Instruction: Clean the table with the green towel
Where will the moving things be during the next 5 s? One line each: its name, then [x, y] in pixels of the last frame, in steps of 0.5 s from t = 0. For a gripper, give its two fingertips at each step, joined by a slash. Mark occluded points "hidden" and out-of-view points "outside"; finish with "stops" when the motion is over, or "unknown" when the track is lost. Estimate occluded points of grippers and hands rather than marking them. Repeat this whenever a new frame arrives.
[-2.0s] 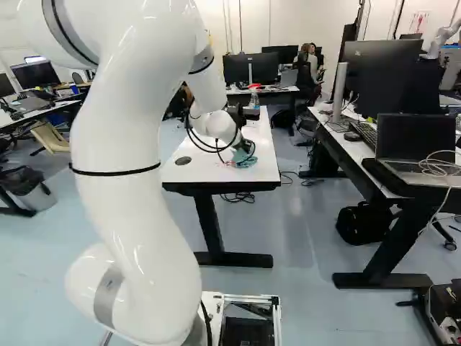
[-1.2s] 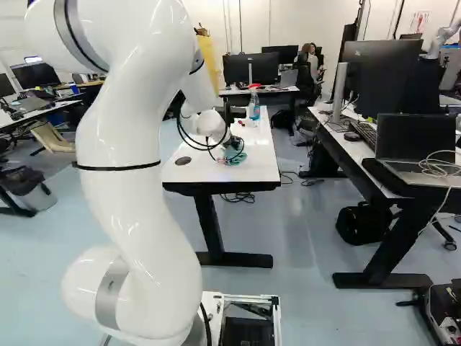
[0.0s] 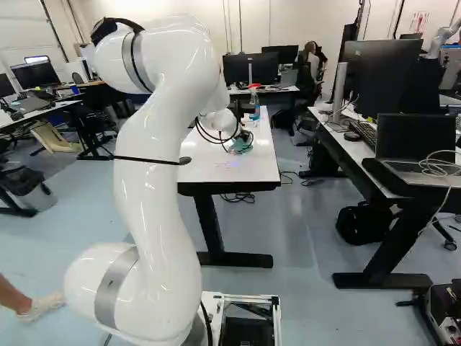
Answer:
green towel: [241, 145] [246, 144] [250, 146] [248, 149] [244, 152] [243, 155] [243, 158] [241, 161] [236, 164] [230, 159] [232, 155]
robot's right gripper: [245, 140]/[248, 141] [253, 140]/[257, 141] [260, 143]/[263, 143] [257, 147]/[261, 148] [249, 149]/[253, 150] [245, 149]/[248, 150] [246, 148]/[250, 149] [246, 154]/[250, 155] [241, 156]/[245, 157] [235, 153]/[239, 153] [236, 148]/[240, 149]

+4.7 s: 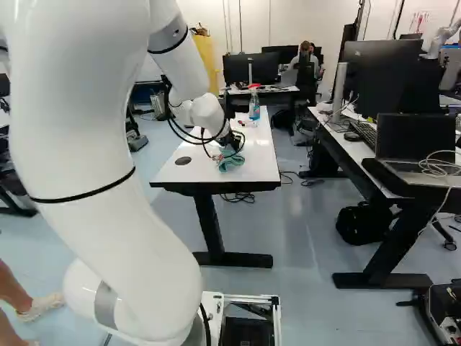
green towel: [230, 159] [233, 153] [235, 148] [238, 145] [241, 142] [243, 141] [242, 143] [241, 146] [241, 149] stops
robot's right gripper: [235, 151]/[239, 152] [236, 146]/[240, 147] [240, 142]/[243, 142] [242, 138]/[245, 138] [245, 134]/[248, 135] [247, 135]/[250, 136] [246, 138]/[249, 139] [245, 142]/[249, 142] [244, 144]/[248, 145] stops

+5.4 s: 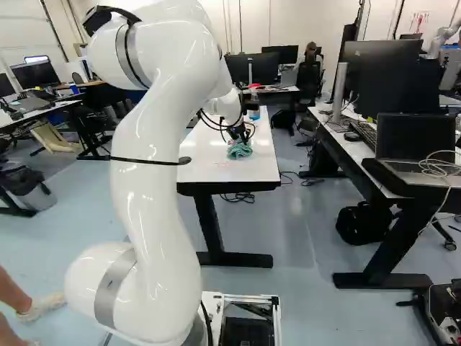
green towel: [240, 150] [241, 149] [245, 148] [250, 150] [248, 154] [241, 155] [236, 153] [236, 149] [239, 147] [242, 149] [241, 150]
robot's right gripper: [244, 147]/[247, 147] [244, 145]/[248, 145] [253, 144]/[256, 145] [258, 147]/[261, 148] [255, 151]/[258, 152] [246, 153]/[249, 154] [239, 150]/[242, 151] [240, 146]/[243, 146] [245, 143]/[248, 144] [252, 145]/[256, 145] [249, 148]/[252, 149]

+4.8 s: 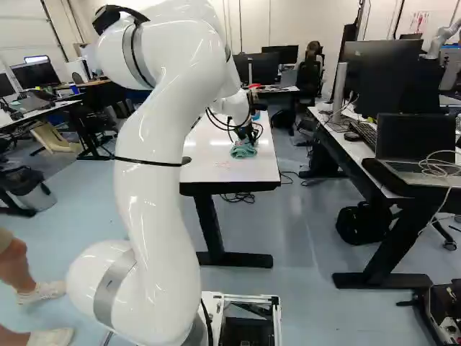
green towel: [243, 150] [238, 151] [235, 151] [237, 150] [237, 150] [233, 151] [234, 154] [238, 158] [241, 161] [240, 164] [238, 168]
robot's right gripper: [251, 147]/[255, 148] [243, 148]/[247, 149] [238, 148]/[241, 148] [243, 145]/[247, 146] [242, 148]/[246, 148] [237, 150]/[242, 151] [237, 151]/[242, 152] [243, 155]/[247, 156] [248, 157]/[252, 158] [246, 161]/[250, 162] [243, 162]/[248, 162]

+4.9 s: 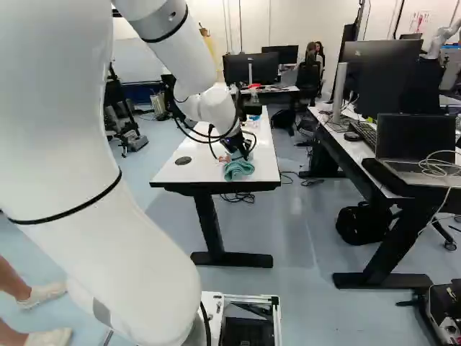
green towel: [238, 167] [237, 169] [233, 169] [231, 169] [229, 169] [228, 174] [228, 176] [228, 177] [227, 174] [227, 169] [222, 166]
robot's right gripper: [244, 161]/[248, 161] [243, 161]/[247, 162] [237, 161]/[241, 161] [234, 160]/[238, 160] [234, 162]/[238, 162] [233, 166]/[237, 166] [232, 169]/[237, 170] [232, 170]/[237, 170] [232, 169]/[236, 170] [231, 163]/[235, 164] [227, 160]/[231, 160]

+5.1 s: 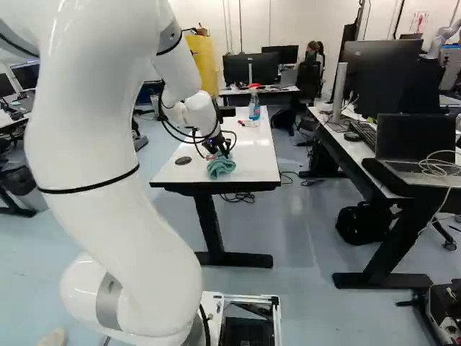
green towel: [221, 166] [221, 171] [229, 170] [231, 166] [224, 166] [218, 170] [219, 173] [229, 170] [232, 167] [227, 169] [222, 172]
robot's right gripper: [225, 160]/[229, 160] [225, 165]/[229, 165] [235, 164]/[239, 164] [236, 159]/[240, 160] [226, 159]/[230, 159] [219, 162]/[223, 162] [223, 166]/[227, 167] [233, 164]/[237, 165] [235, 161]/[239, 161] [236, 161]/[240, 161] [228, 169]/[232, 169]

